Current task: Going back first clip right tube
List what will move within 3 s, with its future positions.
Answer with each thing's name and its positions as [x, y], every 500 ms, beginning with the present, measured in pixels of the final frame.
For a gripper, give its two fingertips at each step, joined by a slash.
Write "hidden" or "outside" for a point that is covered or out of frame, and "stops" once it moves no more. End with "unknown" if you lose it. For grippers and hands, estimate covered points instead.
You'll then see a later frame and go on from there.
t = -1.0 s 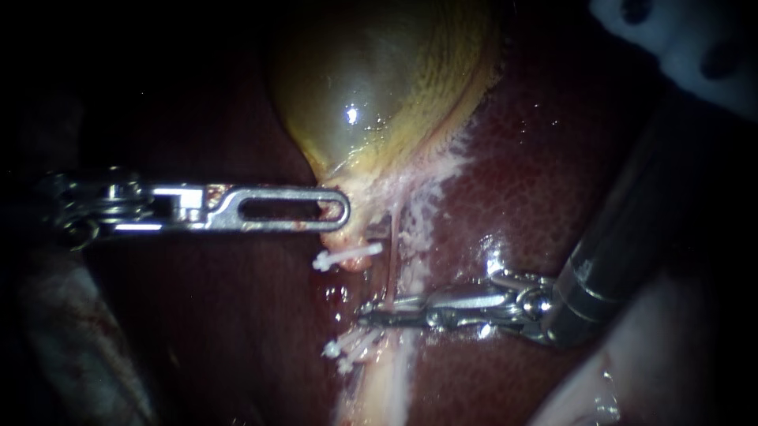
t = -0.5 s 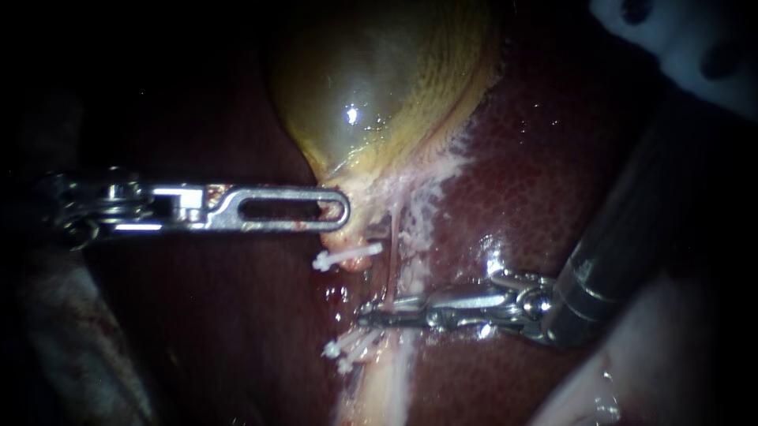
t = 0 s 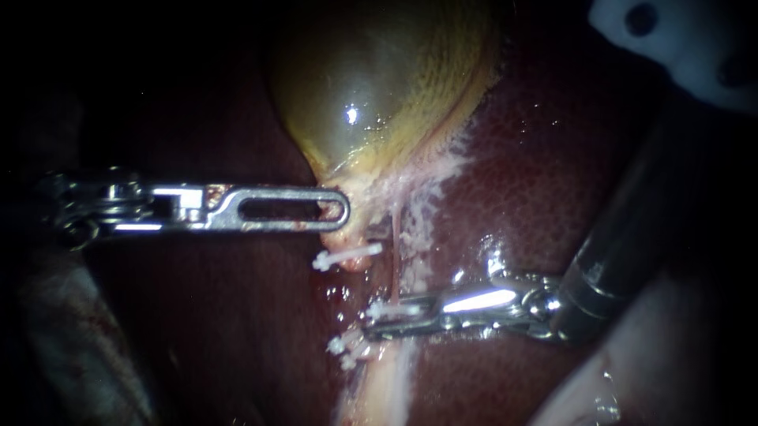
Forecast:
left gripper: [349, 208]/[346, 213] [349, 208]/[346, 213] [354, 207]/[350, 212] [358, 206]/[355, 211] [363, 207]/[360, 212] [369, 209]/[365, 214] [374, 211]/[371, 215]
right gripper: [368, 303]/[364, 333] [371, 291]/[368, 330] [422, 265]/[418, 310] [473, 240]/[467, 290] [494, 228]/[486, 282] stops

